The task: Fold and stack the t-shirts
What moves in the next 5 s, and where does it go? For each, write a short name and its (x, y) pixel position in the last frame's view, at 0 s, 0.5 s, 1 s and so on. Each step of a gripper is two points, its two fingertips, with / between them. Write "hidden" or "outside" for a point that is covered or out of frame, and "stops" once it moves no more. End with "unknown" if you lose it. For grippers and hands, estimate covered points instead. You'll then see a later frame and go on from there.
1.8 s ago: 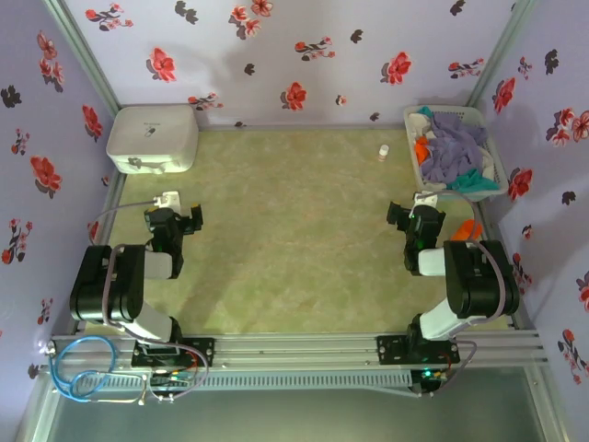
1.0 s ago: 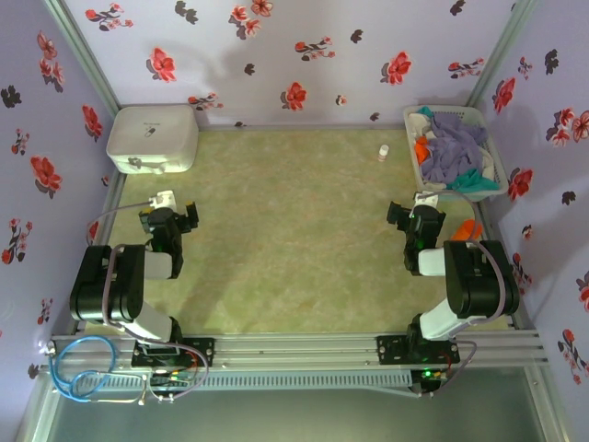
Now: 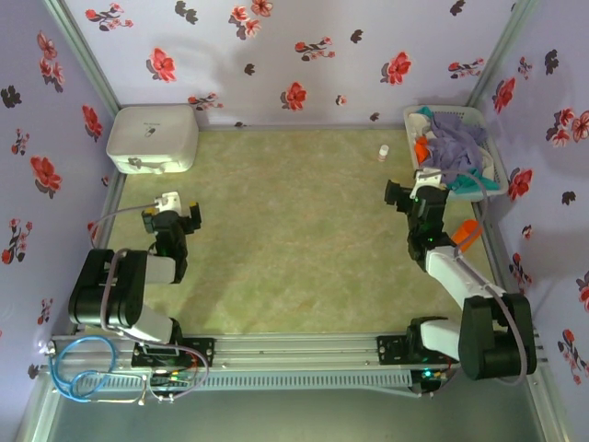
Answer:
purple t-shirt: (453, 147) (453, 147) (453, 147) (453, 146) (453, 146) (451, 141) (447, 152) (427, 167) (401, 183) (366, 201) (335, 218)
robot's left gripper: (156, 208)/(189, 203) (152, 177)/(183, 169) (185, 202)/(208, 198) (195, 222)/(217, 218) (196, 222)/(216, 219) (196, 221)/(217, 217) (200, 219)/(220, 215) (198, 213)/(220, 208) (189, 209)/(212, 205) (181, 217)/(204, 212) (176, 221)/(200, 216)
robot's right gripper: (397, 181)/(431, 186) (419, 142)/(451, 159) (431, 158)/(451, 174) (424, 166)/(436, 177) (430, 172)/(430, 172) (452, 151)/(452, 151) (462, 131)/(462, 131) (403, 145)/(403, 145) (324, 202)/(324, 202) (262, 223)/(262, 223) (226, 220)/(254, 215)

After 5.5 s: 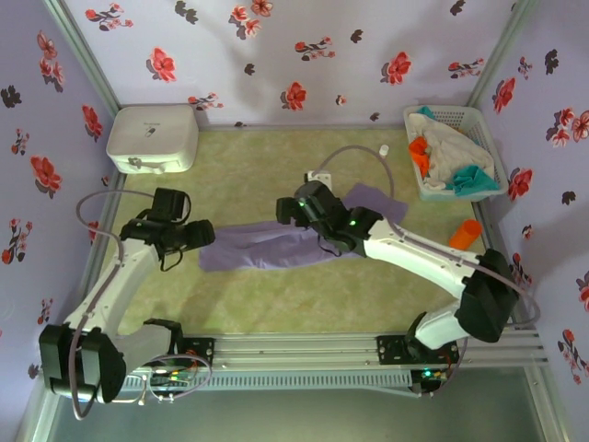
purple t-shirt: (303, 235) (303, 235) (303, 235) (301, 237) (300, 238) (300, 239) (299, 244) (300, 251) (304, 255) (301, 246) (293, 221)
robot's left gripper: (183, 241)/(207, 234) (203, 230)/(222, 223) (238, 216)/(257, 216) (245, 234)/(246, 234) (235, 228)/(236, 228) (254, 239)/(254, 239) (246, 247)/(264, 249) (226, 224)/(244, 224) (232, 236)/(243, 236) (232, 231)/(232, 231) (205, 183)/(205, 183)
robot's right gripper: (284, 205)/(318, 204) (331, 209)/(360, 214) (343, 211)/(371, 218) (352, 206)/(377, 215) (349, 200)/(374, 208) (341, 197)/(362, 202) (352, 205)/(352, 205) (368, 225)/(368, 225) (369, 231)/(370, 231) (373, 230)/(373, 230) (383, 201)/(383, 201)

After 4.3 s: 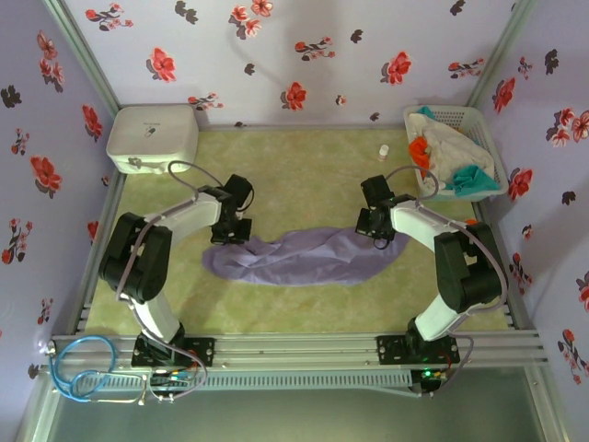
purple t-shirt: (305, 256) (296, 231) (289, 214) (282, 229) (275, 244) (275, 244) (277, 245) (283, 250) (283, 250) (282, 247) (283, 216)
robot's left gripper: (238, 241)/(238, 241) (219, 200)/(219, 200) (198, 168)/(198, 168) (192, 200)/(192, 200) (199, 212)/(199, 212) (200, 212)/(200, 212) (200, 213)/(200, 213) (200, 214)/(200, 214) (200, 214)/(200, 214) (200, 213)/(200, 213) (200, 158)/(200, 158)
robot's right gripper: (370, 230)/(370, 231) (378, 213)/(378, 213) (386, 201)/(387, 201) (385, 237)/(402, 245) (348, 215)/(368, 221) (334, 232)/(342, 233) (357, 238)/(357, 238) (355, 269)/(369, 269) (349, 239)/(363, 241) (353, 243)/(353, 243) (365, 188)/(365, 188)

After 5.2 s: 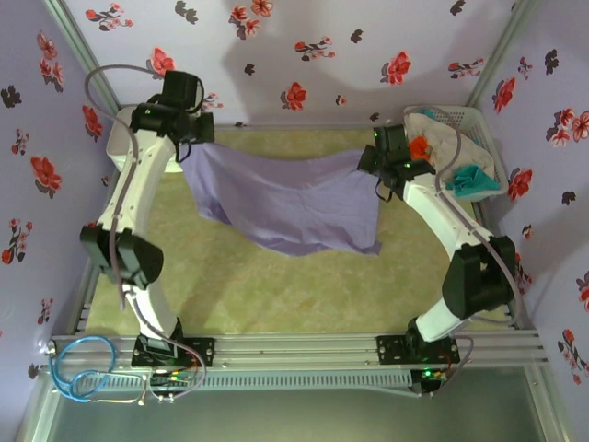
robot's left gripper: (200, 133)/(200, 133) (201, 131)/(215, 128) (197, 186)/(211, 182) (204, 232)/(216, 228) (206, 236)/(218, 232) (209, 229)/(220, 226) (235, 227)/(245, 223) (244, 214)/(247, 213) (239, 224)/(239, 224) (245, 194)/(251, 193) (234, 218)/(249, 216)
robot's right gripper: (373, 159)/(373, 159) (353, 144)/(378, 152) (356, 187)/(383, 196) (351, 229)/(372, 233) (357, 233)/(357, 233) (355, 211)/(355, 211) (353, 212)/(353, 212) (356, 217)/(356, 217) (364, 224)/(365, 224) (367, 230)/(368, 230) (368, 231)/(368, 231)

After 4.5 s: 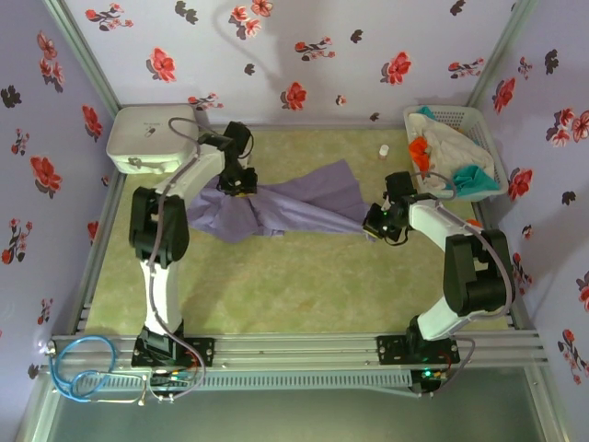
purple t-shirt: (279, 204) (281, 205) (283, 206) (284, 206) (285, 206) (285, 206) (285, 206) (285, 207) (289, 215) (295, 228) (300, 239)
robot's left gripper: (245, 194)/(251, 193) (234, 217)/(249, 216) (237, 237)/(248, 237) (208, 229)/(208, 229) (189, 208)/(198, 207) (234, 236)/(251, 233) (245, 241)/(259, 237) (243, 232)/(243, 232) (229, 245)/(229, 245) (216, 278)/(216, 278) (208, 240)/(224, 238)
robot's right gripper: (367, 230)/(367, 230) (368, 231)/(368, 231) (368, 231)/(368, 231) (373, 231)/(373, 231) (377, 232)/(377, 232) (376, 233)/(376, 233) (376, 234)/(376, 234) (376, 234)/(376, 234) (389, 232)/(389, 232) (405, 237)/(408, 239) (395, 225)/(414, 239)

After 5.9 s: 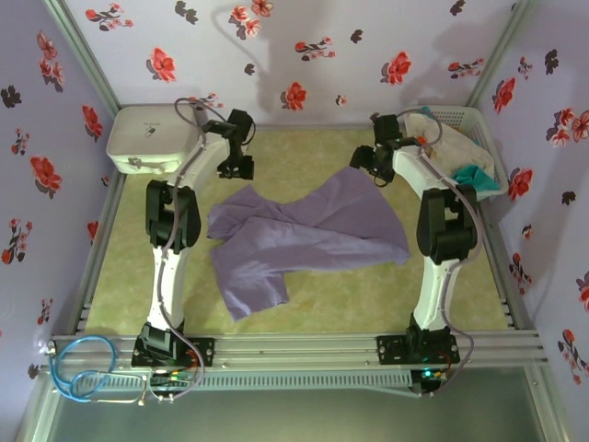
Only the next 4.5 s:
purple t-shirt: (300, 239) (300, 239) (299, 237) (294, 232) (290, 227) (290, 227) (290, 227) (289, 224) (282, 211) (279, 206)
robot's left gripper: (232, 178)/(246, 179) (238, 187)/(250, 189) (243, 189)/(243, 189) (233, 150)/(233, 150) (239, 128)/(239, 128) (222, 177)/(239, 183) (213, 211)/(229, 211) (214, 192)/(227, 191) (206, 176)/(222, 175) (197, 187)/(218, 185)
robot's right gripper: (358, 164)/(379, 173) (354, 164)/(372, 169) (354, 172)/(354, 173) (360, 157)/(360, 157) (363, 145)/(372, 149) (363, 195)/(389, 204) (357, 217)/(381, 224) (352, 204)/(374, 211) (351, 192)/(373, 200) (350, 191)/(379, 201)

